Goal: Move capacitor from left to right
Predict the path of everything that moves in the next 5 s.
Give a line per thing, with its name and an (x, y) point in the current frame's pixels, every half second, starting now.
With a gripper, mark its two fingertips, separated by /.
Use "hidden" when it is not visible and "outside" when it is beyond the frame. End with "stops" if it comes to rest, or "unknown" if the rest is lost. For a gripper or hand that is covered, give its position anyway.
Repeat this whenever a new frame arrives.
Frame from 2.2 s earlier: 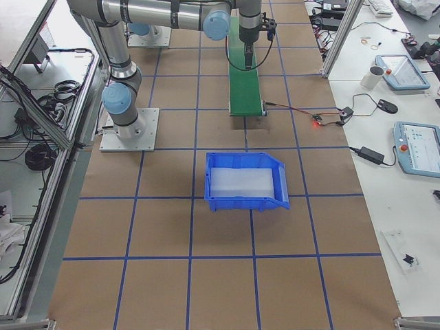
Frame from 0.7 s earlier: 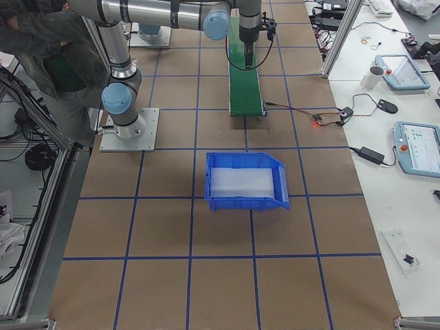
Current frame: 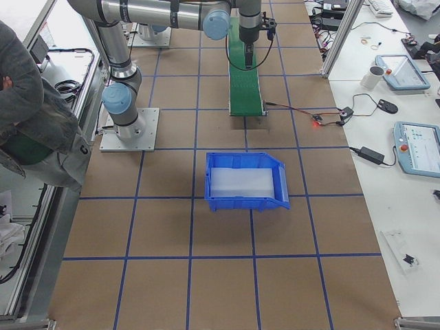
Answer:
robot's left gripper: outside outside outside outside outside outside outside outside outside/(226, 0) outside outside

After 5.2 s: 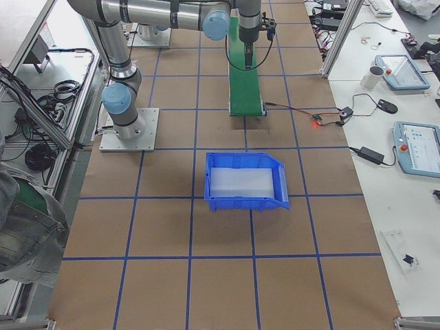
robot's left gripper: outside outside outside/(239, 0) (238, 9)/(240, 12) (237, 16)/(238, 19) (237, 21)/(238, 24) (239, 22)/(239, 25) (239, 22)/(240, 25) (237, 16)/(239, 24) outside/(239, 7) outside

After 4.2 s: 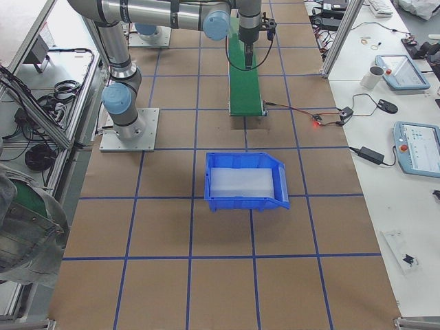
robot's left gripper: (237, 9)/(238, 18) outside outside outside outside outside stops
robot's right gripper: (248, 55)/(248, 70) (247, 57)/(247, 71) (246, 59)/(246, 74) (249, 61)/(249, 76) (249, 66)/(250, 81) (249, 68)/(250, 83) (246, 72)/(248, 86) (245, 75)/(247, 89) stops

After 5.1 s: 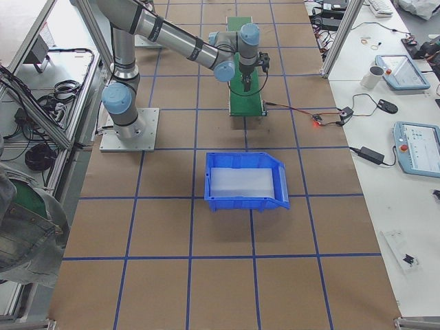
small black capacitor: (245, 81) (246, 85) (246, 89) (247, 92) (249, 94) (250, 97) (247, 128) (245, 153) (245, 165) (245, 176) (246, 184)
robot's right gripper: (245, 76)/(246, 91) (245, 78)/(246, 92) (244, 83)/(245, 93) (244, 87)/(244, 93) (243, 82)/(244, 88) (246, 96)/(247, 101) (245, 125)/(246, 131) (240, 156)/(240, 163) (239, 174)/(238, 182) (241, 179)/(241, 187) (242, 182)/(242, 189)

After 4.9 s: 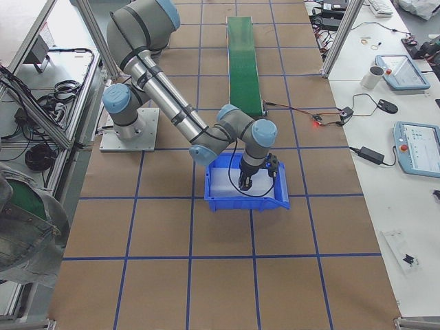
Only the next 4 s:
robot's right gripper: (242, 182)/(241, 189) (249, 180)/(249, 188) (258, 171)/(259, 186) (261, 156)/(263, 176) (262, 129)/(265, 148) (262, 92)/(264, 109) (258, 68)/(260, 84) (253, 53)/(254, 67) (252, 51)/(253, 65)

